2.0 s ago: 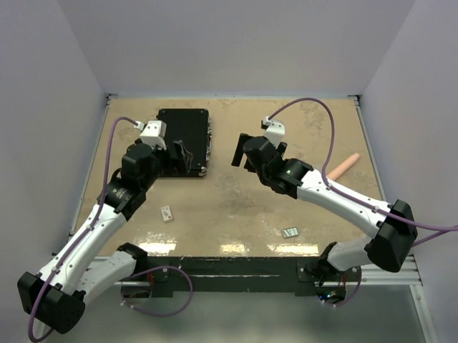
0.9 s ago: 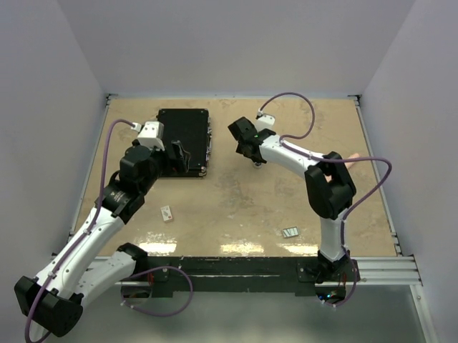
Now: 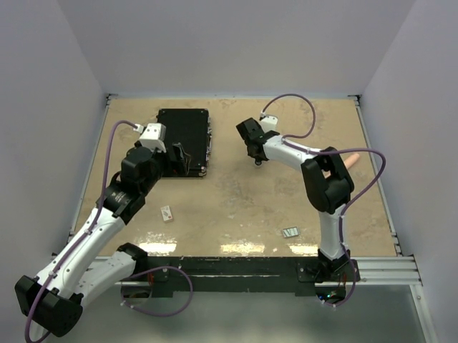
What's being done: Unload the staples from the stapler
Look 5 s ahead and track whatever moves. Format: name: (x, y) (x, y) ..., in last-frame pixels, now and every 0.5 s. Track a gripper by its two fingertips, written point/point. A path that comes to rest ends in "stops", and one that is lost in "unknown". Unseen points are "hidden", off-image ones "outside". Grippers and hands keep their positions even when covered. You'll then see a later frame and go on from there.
silver and black stapler: (259, 152) (263, 161) (246, 162) (245, 164) (247, 164) (248, 167) (247, 166) (246, 168) (242, 172) stops
robot's left gripper: (166, 154)/(189, 156) (185, 159)/(201, 162) (216, 166)/(228, 166) (230, 172)/(241, 173) (244, 174)/(245, 174) (245, 176)/(245, 176) (245, 174)/(245, 174) (244, 176)/(244, 176) (237, 185)/(237, 185) (234, 197)/(234, 197) (231, 195)/(231, 195)
robot's right gripper: (259, 153)/(265, 154) (262, 166)/(268, 167) (250, 168)/(255, 168) (248, 172)/(252, 172) (247, 173)/(252, 174) (242, 178)/(253, 178) (247, 179)/(254, 180) (253, 180)/(257, 181) (259, 163)/(265, 164) (258, 141)/(269, 142) (246, 143)/(260, 143)

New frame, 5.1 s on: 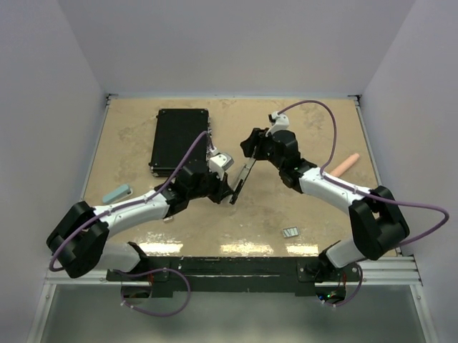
silver and black stapler: (245, 173) (244, 171) (243, 169) (244, 171) (247, 176) (247, 174) (244, 169) (244, 173) (242, 178) (239, 169) (231, 166)
robot's left gripper: (233, 190)/(233, 190) (227, 186)/(227, 186) (227, 188)/(227, 188) (231, 185)/(231, 185) (231, 200)/(231, 200) (233, 197)/(233, 197) (230, 189)/(230, 189) (231, 198)/(231, 198) (231, 198)/(231, 198) (230, 192)/(230, 192) (223, 179)/(223, 179)
robot's right gripper: (242, 144)/(256, 144) (243, 142)/(255, 142) (241, 146)/(254, 146) (239, 138)/(257, 137) (232, 128)/(250, 128) (231, 124)/(250, 124) (238, 114)/(259, 114) (233, 127)/(251, 128) (231, 136)/(249, 137) (237, 125)/(257, 126) (236, 135)/(256, 135)

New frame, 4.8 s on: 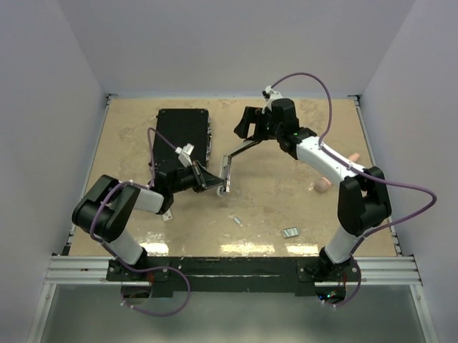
silver and black stapler: (233, 163) (229, 173) (221, 159) (219, 157) (217, 156) (215, 157) (222, 162) (232, 171) (235, 164) (236, 160) (235, 159)
robot's left gripper: (224, 181)/(224, 181) (224, 177)/(224, 177) (217, 166)/(217, 166) (216, 163)/(216, 163) (214, 162)/(214, 162) (208, 169)/(208, 169) (209, 184)/(209, 184) (222, 198)/(222, 198) (228, 191)/(228, 191) (230, 184)/(230, 184) (231, 182)/(231, 182)
robot's right gripper: (235, 131)/(255, 131) (237, 140)/(256, 140) (226, 174)/(241, 170) (219, 177)/(231, 174) (224, 174)/(228, 173) (235, 156)/(239, 156) (231, 150)/(241, 150) (227, 141)/(238, 141) (224, 146)/(239, 144) (231, 149)/(243, 148) (234, 155)/(241, 155)

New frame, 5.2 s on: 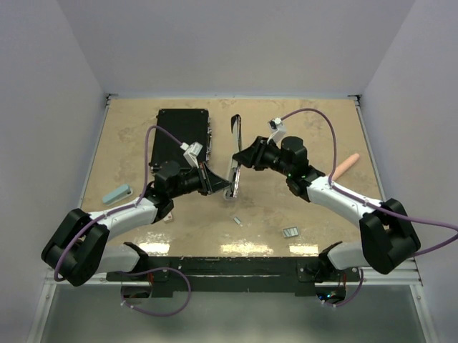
silver and black stapler: (235, 159) (236, 164) (263, 145) (281, 152) stops
light blue and white stapler: (117, 194) (117, 194) (117, 194) hidden (117, 194) (117, 194) (117, 194) (117, 195) (117, 196) (116, 191) (123, 173)
robot's left gripper: (230, 183)/(230, 183) (227, 180)/(233, 180) (204, 173)/(222, 175) (156, 175)/(179, 167) (121, 185)/(134, 167) (119, 190)/(123, 169) (123, 195)/(123, 177) (124, 198)/(124, 183) (125, 200)/(125, 190) (123, 197)/(124, 190) (128, 173)/(133, 167)
robot's right gripper: (234, 157)/(238, 157) (236, 163)/(240, 164) (264, 143)/(269, 144) (280, 151)/(285, 152) (276, 145)/(290, 147) (270, 131)/(286, 133) (251, 144)/(266, 143) (248, 144)/(262, 143) (246, 145)/(261, 144) (243, 150)/(257, 148) (204, 166)/(216, 158)

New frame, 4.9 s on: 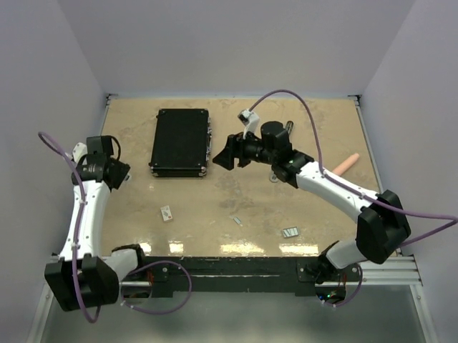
light blue and white stapler: (115, 177) (159, 157) (172, 157) (179, 165) (181, 168) (182, 167) (183, 166) (185, 169) (187, 174) (189, 185) (188, 180)
robot's left gripper: (121, 179)/(125, 172) (158, 168)/(164, 164) (170, 169)/(175, 167) (177, 181)/(182, 179) (178, 180)/(183, 178) (181, 181)/(185, 180) (181, 180)/(186, 179) (183, 187)/(187, 186) (184, 194)/(188, 193) (186, 198)/(190, 197) (186, 193)/(190, 192)
robot's right gripper: (214, 160)/(226, 154) (183, 187)/(194, 179) (177, 179)/(188, 172) (187, 167)/(198, 163) (193, 187)/(204, 179) (187, 186)/(197, 178) (190, 181)/(196, 177) (206, 167)/(212, 164) (203, 160)/(210, 158) (199, 157)/(209, 153) (195, 192)/(204, 182)

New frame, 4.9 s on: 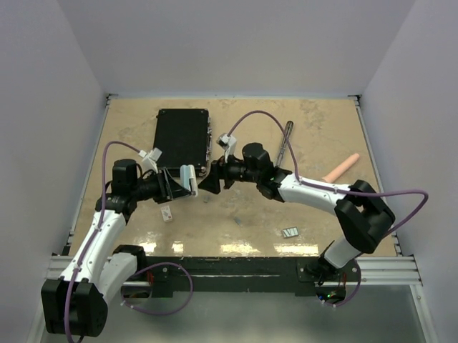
light blue and white stapler: (188, 181) (186, 177) (183, 172) (186, 174) (183, 176) (183, 178) (193, 190) (194, 186) (194, 181) stops
robot's left gripper: (186, 194)/(190, 192) (185, 191)/(189, 189) (183, 188)/(187, 187) (186, 195)/(189, 194) (188, 199)/(191, 198) (189, 201)/(193, 200) (195, 205)/(199, 204) (195, 198)/(199, 198) (196, 196)/(200, 195) stops
robot's right gripper: (198, 186)/(207, 177) (193, 196)/(203, 187) (190, 187)/(200, 182) (202, 167)/(211, 164) (195, 161)/(204, 158) (191, 155)/(201, 151) (187, 147)/(197, 144) (202, 159)/(212, 156) (210, 182)/(219, 171) (200, 194)/(208, 180) (202, 186)/(203, 183)

